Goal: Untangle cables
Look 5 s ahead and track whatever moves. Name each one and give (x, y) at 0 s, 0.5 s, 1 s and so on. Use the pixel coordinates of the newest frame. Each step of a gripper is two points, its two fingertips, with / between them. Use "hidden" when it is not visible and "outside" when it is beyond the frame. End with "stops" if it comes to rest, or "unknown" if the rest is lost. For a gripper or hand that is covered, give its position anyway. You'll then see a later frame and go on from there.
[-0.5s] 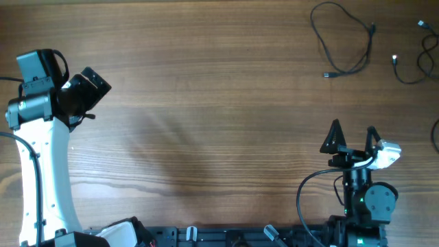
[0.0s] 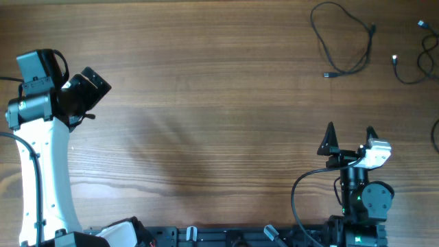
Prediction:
robot's left gripper: (77, 111)/(103, 84) (77, 111)/(103, 84) (77, 111)/(103, 84) (75, 106)/(100, 79) (87, 88)/(110, 62) (102, 86)/(135, 82) (116, 160)/(156, 165) (125, 200)/(169, 224) (135, 124)/(172, 142) (116, 129)/(152, 130) (115, 131)/(151, 131)

